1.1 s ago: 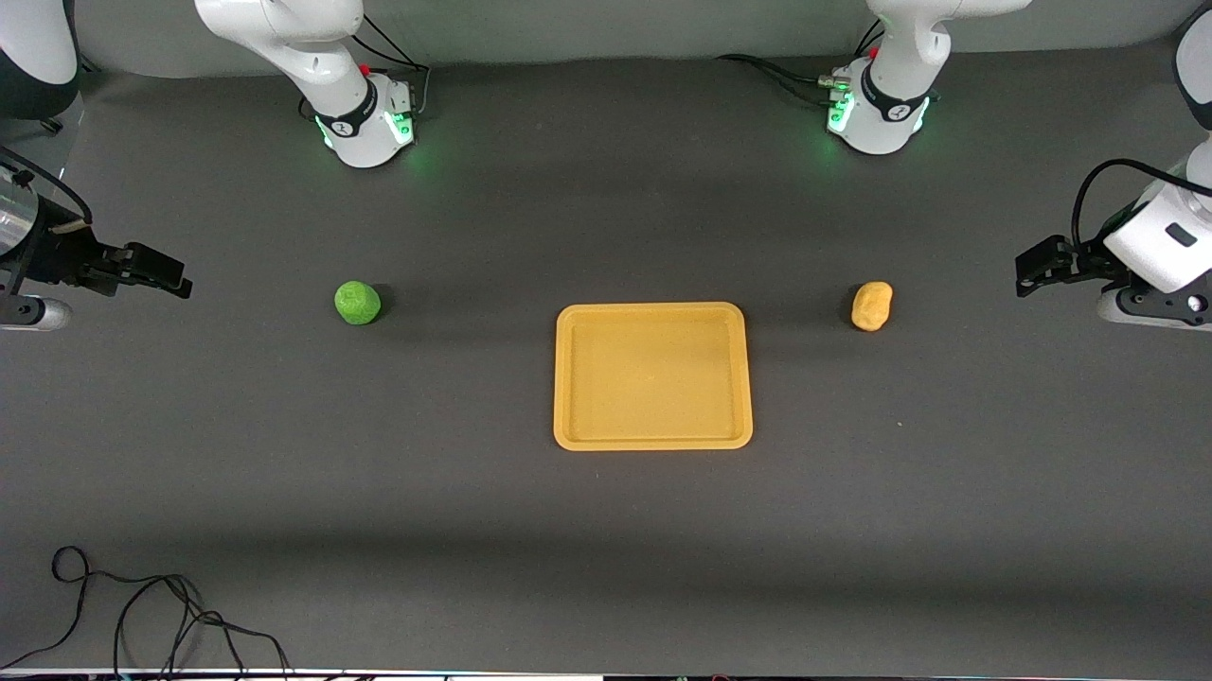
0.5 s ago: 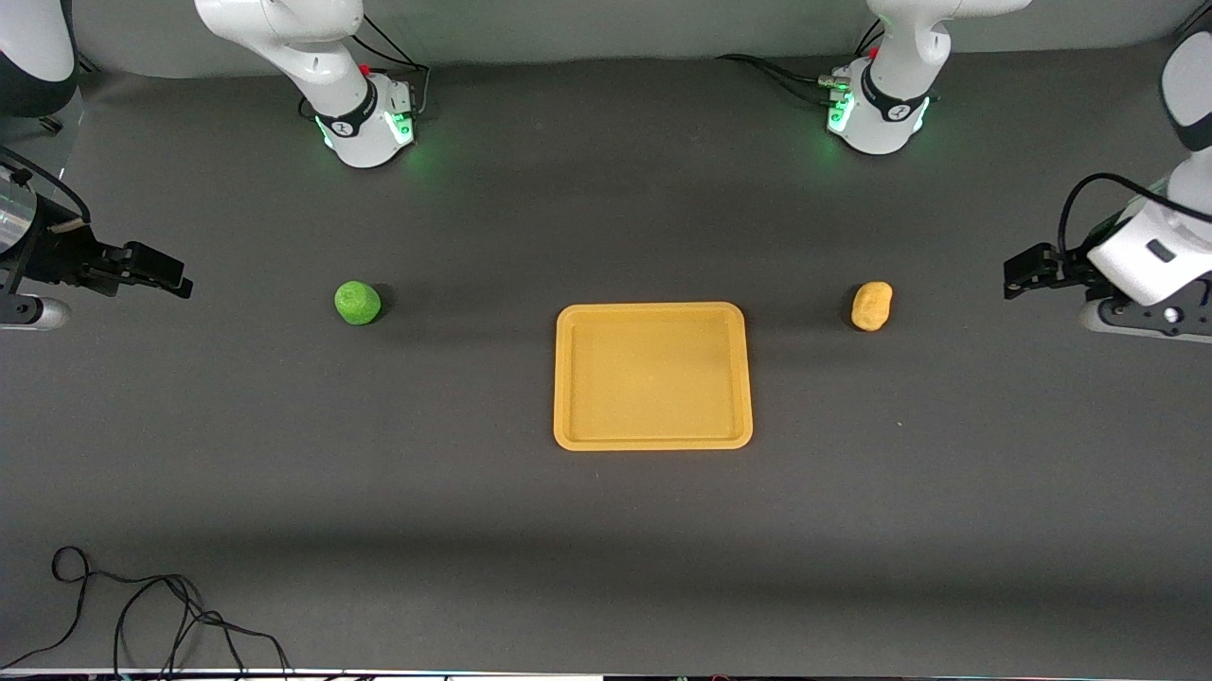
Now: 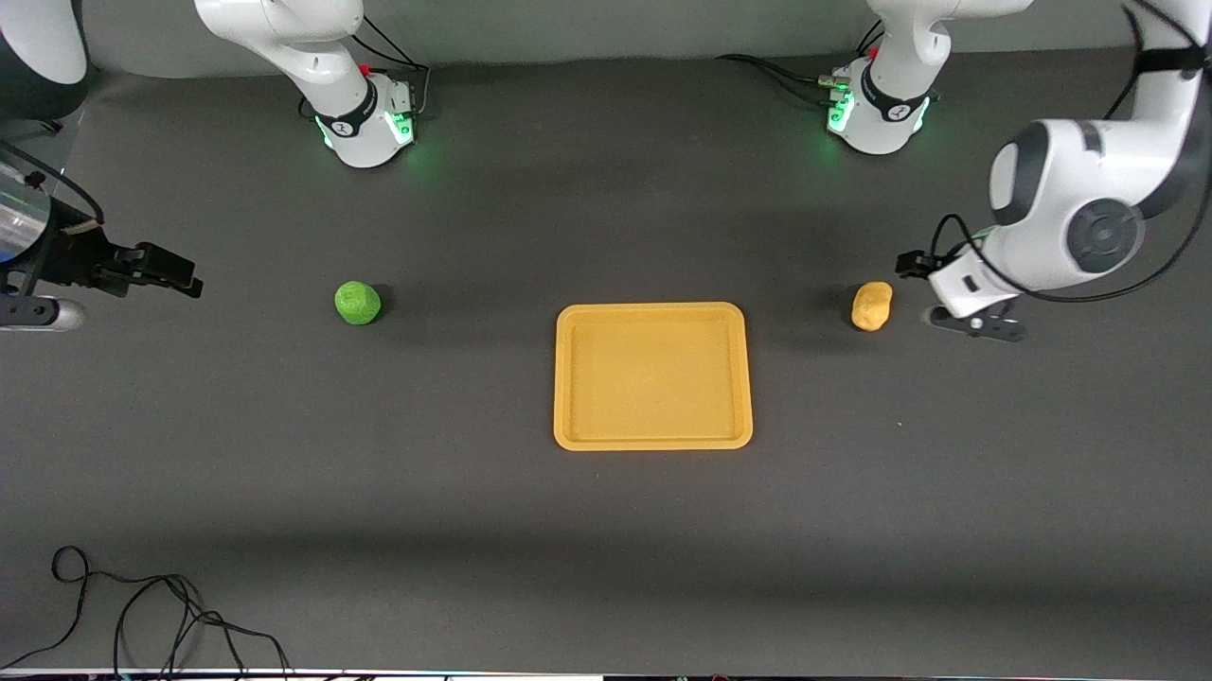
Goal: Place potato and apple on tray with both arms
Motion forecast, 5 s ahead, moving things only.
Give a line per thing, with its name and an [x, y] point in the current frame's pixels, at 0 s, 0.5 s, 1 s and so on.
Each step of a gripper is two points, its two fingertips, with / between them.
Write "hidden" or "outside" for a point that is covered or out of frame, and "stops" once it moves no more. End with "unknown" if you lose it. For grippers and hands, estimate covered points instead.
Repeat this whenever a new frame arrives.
green apple: [356, 303] [356, 303] [356, 303] [356, 303] [356, 303] [348, 303] [339, 304] [277, 299] [300, 328] [447, 344] [613, 341]
yellow potato: [871, 305] [871, 305] [866, 308] [812, 334] [717, 361] stops
robot's left gripper: [908, 275]/[961, 285] [863, 286]/[900, 304] [851, 291]/[884, 308] [791, 324]/[819, 329] [696, 355]/[724, 350] [689, 363]/[720, 356] [697, 371]/[746, 361] [847, 357]/[914, 350] [1026, 312]/[1105, 314] [1028, 255]/[1106, 259] [1019, 252]/[1095, 255]
robot's right gripper: [129, 290]/[196, 291] [201, 235]/[264, 230] [230, 222]/[290, 216] [284, 275]/[334, 272] [324, 311]/[369, 309] [342, 311]/[382, 309] [334, 309]/[368, 307] [260, 301]/[302, 297] [262, 337]/[311, 331] [481, 336]/[529, 337] [626, 325]/[668, 328]

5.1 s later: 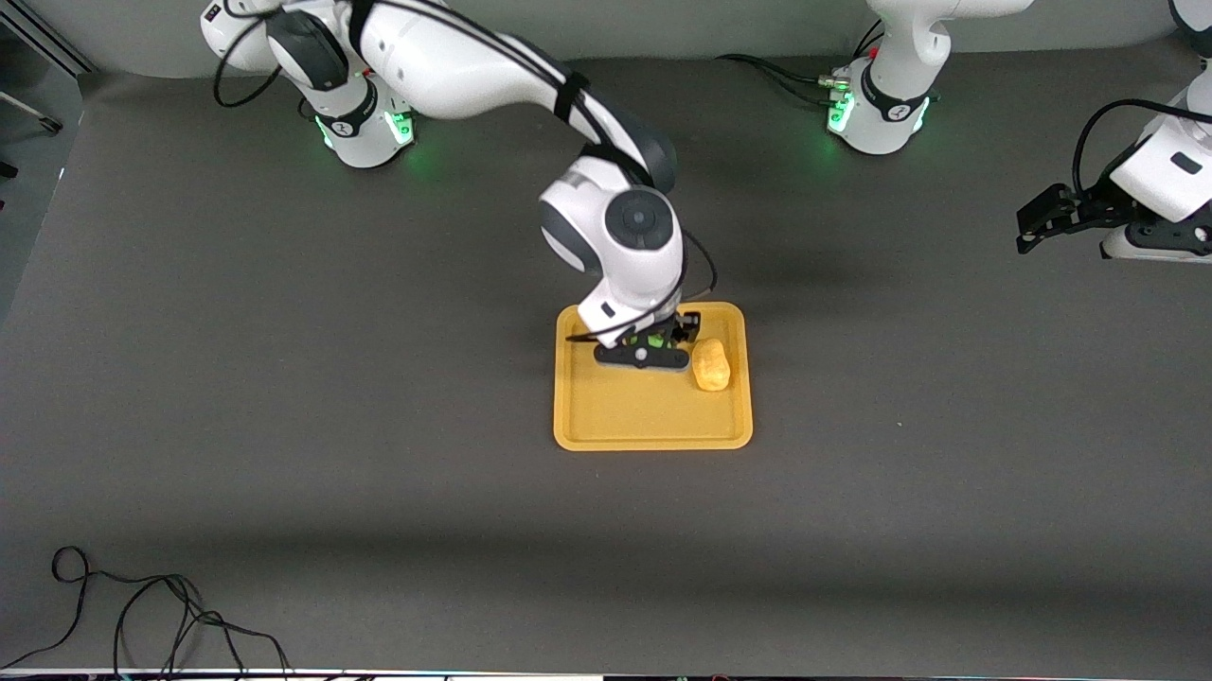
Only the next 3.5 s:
green apple: [657, 340] [644, 359] [639, 367] stops
robot's left gripper: [1022, 248]/[1100, 252] [1022, 255]/[1100, 260] [1023, 262]/[1101, 266] [1023, 264]/[1101, 268] [1027, 265]/[1106, 270] [1035, 268]/[1115, 274] [1042, 268]/[1123, 274] [1048, 263]/[1130, 269]
robot's right gripper: [631, 342]/[671, 345] [622, 372]/[658, 375] [611, 376]/[661, 380] [569, 330]/[631, 339] [380, 311]/[452, 317] [176, 300]/[246, 302] [101, 303]/[170, 306] [115, 301]/[185, 301]

